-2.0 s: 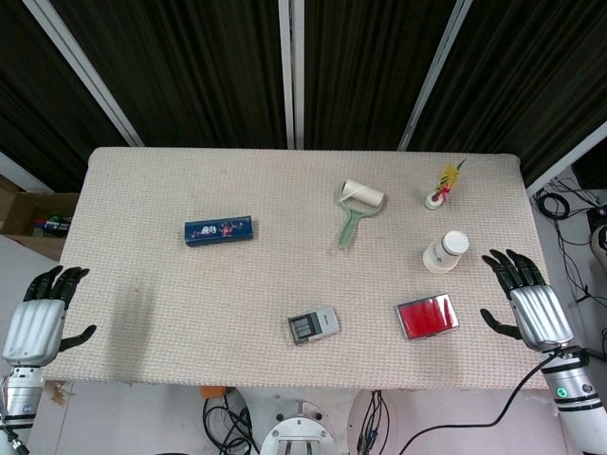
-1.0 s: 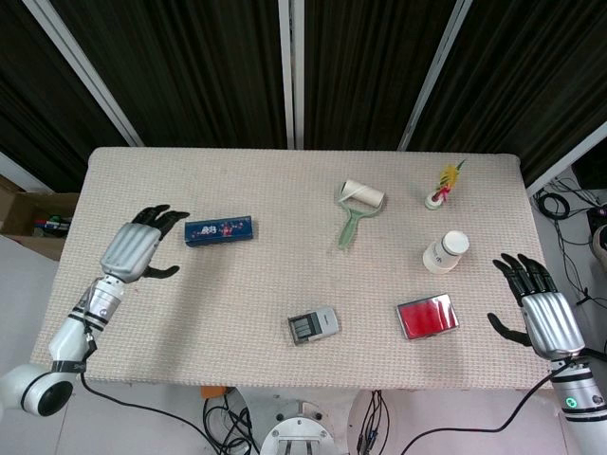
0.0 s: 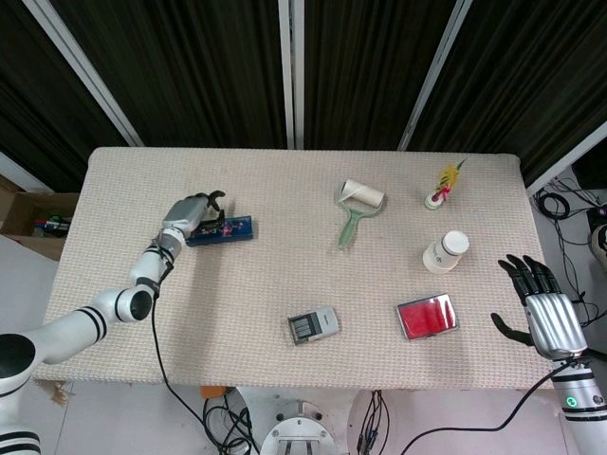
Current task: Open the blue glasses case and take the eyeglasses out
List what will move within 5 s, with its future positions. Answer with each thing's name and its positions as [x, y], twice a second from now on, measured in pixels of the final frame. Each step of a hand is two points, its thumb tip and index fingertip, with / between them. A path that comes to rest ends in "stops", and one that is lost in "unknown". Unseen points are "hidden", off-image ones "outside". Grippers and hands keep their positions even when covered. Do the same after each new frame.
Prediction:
blue glasses case: [218, 231] [220, 238] [226, 252] [227, 252] [227, 252] [228, 253] [227, 255] [230, 242] [230, 242] [234, 240] [247, 234]
thin-framed eyeglasses: hidden hidden hidden hidden hidden hidden hidden [224, 254] [224, 254] [226, 251] [232, 240]
left robot hand: [223, 212]/[219, 209] [224, 227]/[219, 225] [226, 249]/[230, 231] [215, 264]/[234, 227] [215, 264]/[234, 234] [217, 262]/[234, 238] [217, 256]/[231, 239] [220, 221]/[230, 197] [199, 257]/[205, 211] [203, 256]/[212, 209] [214, 237]/[223, 192]

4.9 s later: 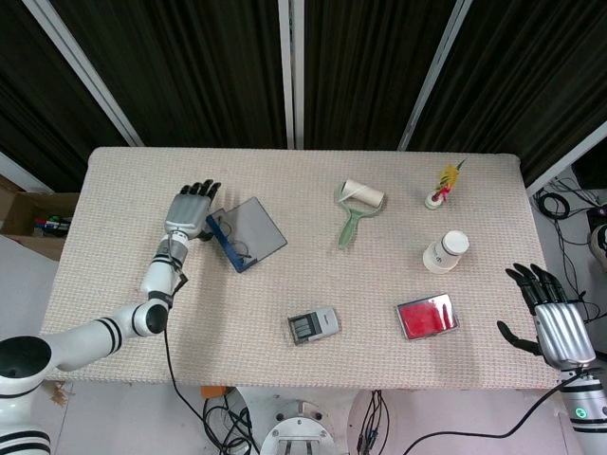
blue glasses case: [247, 234] [247, 234] [247, 234] [245, 238] [226, 245] [217, 246] [216, 250] [215, 256] stops
thin-framed eyeglasses: [232, 240] [232, 240] [232, 240] [231, 242] [218, 234] [213, 232] [213, 235] [215, 240] [216, 245] stops
left robot hand: [211, 233]/[220, 184] [230, 253]/[233, 222] [240, 261]/[246, 251] [233, 262]/[241, 260] [199, 247]/[199, 239] [194, 222]/[193, 216] [210, 221]/[209, 216] [221, 226]/[218, 218] [216, 241]/[214, 220] [211, 243]/[211, 227] [211, 241]/[211, 229]

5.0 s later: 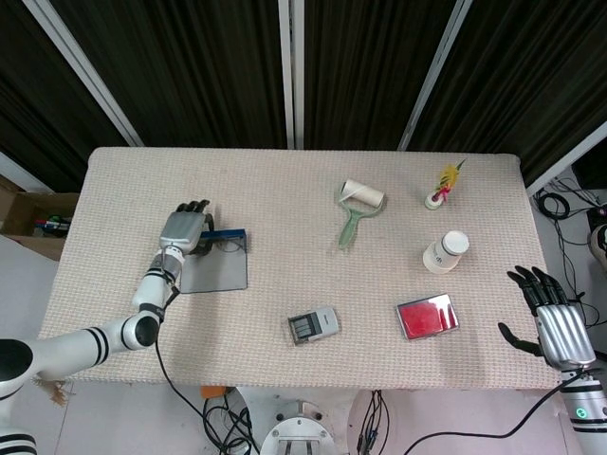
blue glasses case: [214, 261] [208, 260] [213, 250] [220, 247] [223, 243] stops
thin-framed eyeglasses: [216, 245] [212, 244] [218, 236] [222, 241] [216, 258] [214, 264] [214, 264] [214, 264] [213, 265] [210, 266] [209, 292]
left robot hand: [211, 241]/[211, 229] [208, 239]/[211, 227] [216, 230]/[220, 219] [221, 229]/[225, 215] [223, 223]/[227, 199] [220, 236]/[226, 212] [211, 259]/[216, 242] [207, 265]/[211, 255] [208, 266]/[211, 261] [206, 266]/[210, 262] [203, 291]/[207, 288]

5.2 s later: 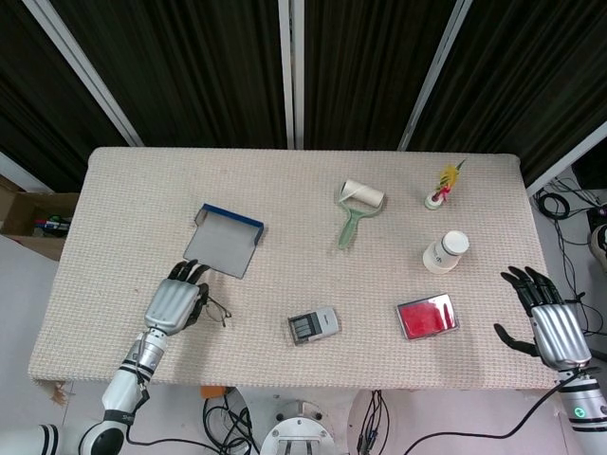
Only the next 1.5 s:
thin-framed eyeglasses: [209, 302] [238, 318] stops
left robot hand: [202, 301]/[206, 299] [232, 313]/[237, 304] [202, 301]/[210, 267] [103, 272]/[99, 235]

